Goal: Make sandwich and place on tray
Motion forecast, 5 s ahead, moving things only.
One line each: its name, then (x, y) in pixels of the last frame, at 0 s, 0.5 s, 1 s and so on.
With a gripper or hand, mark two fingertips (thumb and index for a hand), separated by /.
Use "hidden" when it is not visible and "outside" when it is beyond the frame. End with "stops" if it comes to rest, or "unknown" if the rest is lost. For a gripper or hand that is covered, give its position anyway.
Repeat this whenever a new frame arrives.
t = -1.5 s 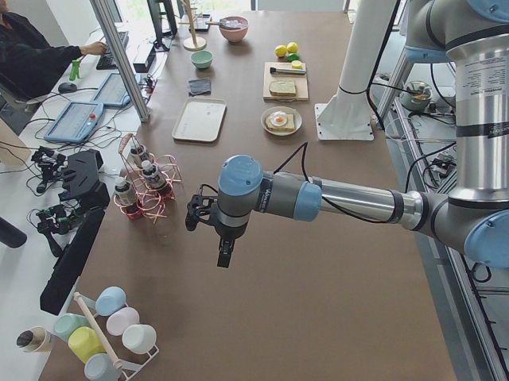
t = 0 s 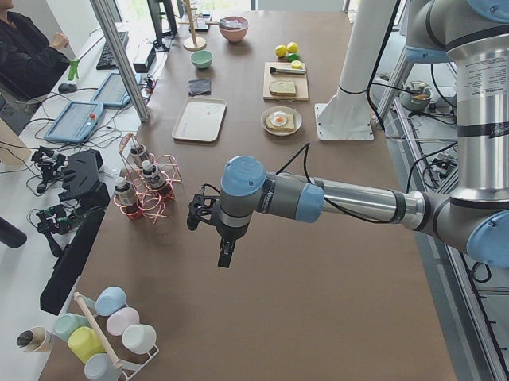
robot's left gripper: (224, 263)/(230, 234) (224, 261)/(230, 233) (223, 260)/(229, 231) (223, 257)/(229, 228) (223, 257)/(230, 228) (223, 256)/(229, 227) (223, 254)/(229, 226) (221, 253)/(228, 225) (224, 255)/(230, 226) (221, 243)/(227, 215) (220, 207)/(224, 183)

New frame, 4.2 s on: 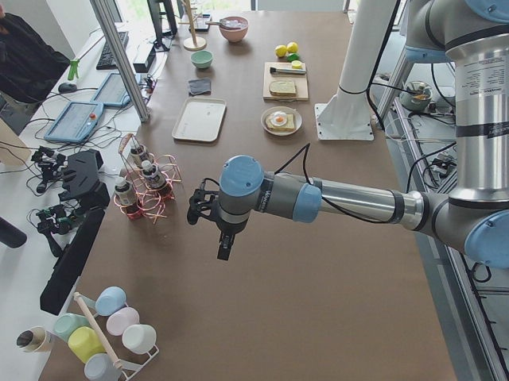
robot's left gripper: (223, 253)/(230, 225) (220, 224)/(225, 198) (223, 192)/(225, 169) (225, 167)/(225, 147) (226, 161)/(226, 141) (230, 159)/(230, 140) stops
robot's right gripper: outside (257, 1)/outside (249, 7)/(248, 3) (247, 23)/(247, 19) (255, 43)/(256, 40) (268, 67)/(269, 62) (280, 80)/(280, 75) (282, 82)/(282, 77) (282, 86)/(282, 81) stops

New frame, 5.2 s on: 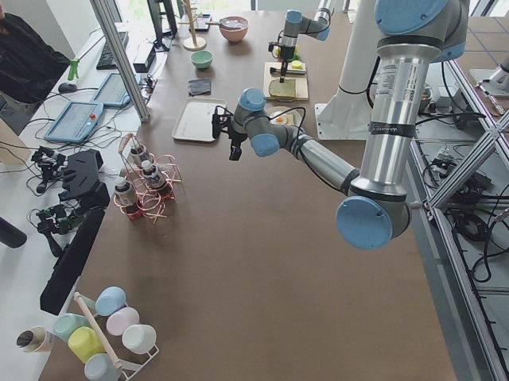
plain bread slice: (282, 88) (283, 95) (283, 102) (283, 109) (281, 117) stops
robot's left gripper: (231, 159)/(231, 140) (232, 160)/(232, 141) (232, 161)/(232, 142) (234, 162)/(233, 143) (234, 163)/(233, 144) (234, 162)/(234, 143) (240, 158)/(239, 139) (266, 146)/(263, 129) (282, 140)/(280, 129) (282, 139)/(281, 129) (281, 137)/(280, 133)
robot's right gripper: (282, 82)/(282, 82) (282, 80)/(282, 80) (283, 92)/(283, 92) (283, 104)/(283, 104) (280, 111)/(280, 110) (279, 106)/(280, 104) (273, 91)/(275, 90) (262, 77)/(265, 77) (257, 67)/(260, 66) stops

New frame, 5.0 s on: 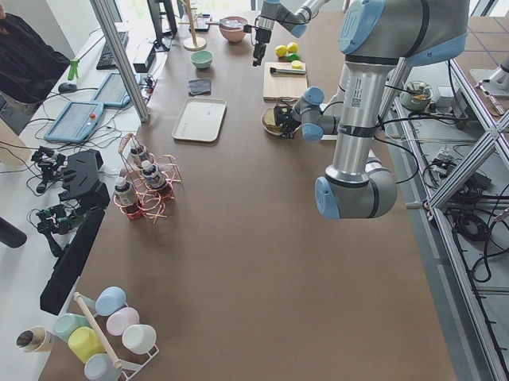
plain bread slice: (279, 117) (272, 113) (266, 108) (254, 105) (229, 108) (204, 110) (199, 112) stops
round white plate: (282, 121) (275, 116) (268, 112) (257, 109) (232, 111) (207, 113) (202, 115) stops
bread slice with fried egg: (280, 121) (273, 116) (267, 112) (255, 109) (230, 112) (205, 114) (200, 116) stops
robot's left gripper: (281, 137)/(280, 133) (281, 133)/(281, 133) (278, 126)/(278, 126) (251, 119)/(251, 118) (229, 119)/(229, 119) (211, 125)/(210, 125) (207, 130)/(206, 130) (205, 131)/(205, 130) (203, 133)/(201, 125) (200, 131)/(195, 115) (209, 128)/(205, 111)
robot's right gripper: (255, 67)/(259, 66) (255, 67)/(259, 66) (255, 67)/(259, 66) (254, 66)/(257, 65) (253, 66)/(256, 65) (252, 66)/(256, 65) (252, 66)/(256, 65) (252, 66)/(256, 65) (251, 66)/(255, 65) (249, 63)/(253, 63) (241, 51)/(245, 51)

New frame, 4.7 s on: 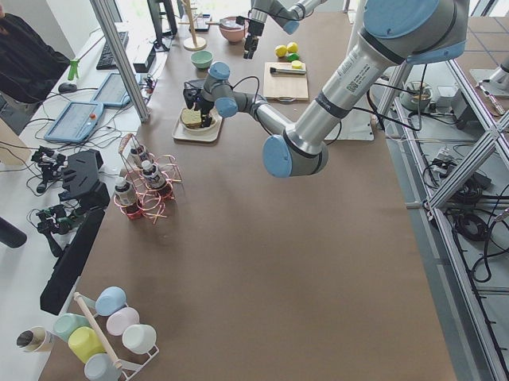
person's right hand: outside outside outside outside outside outside outside outside (69, 46)/(74, 50) (86, 42)/(91, 45) (101, 39)/(106, 41)
robot's left gripper: (202, 128)/(197, 112) (215, 124)/(211, 108) (208, 127)/(207, 112) (181, 144)/(188, 129) (187, 191)/(197, 169) (216, 239)/(223, 211) (222, 273)/(229, 244) (222, 268)/(228, 239) (221, 258)/(226, 230) stops
robot's right gripper: (246, 59)/(250, 59) (239, 46)/(242, 44) (240, 30)/(241, 24) (246, 3)/outside outside (257, 3)/outside stops

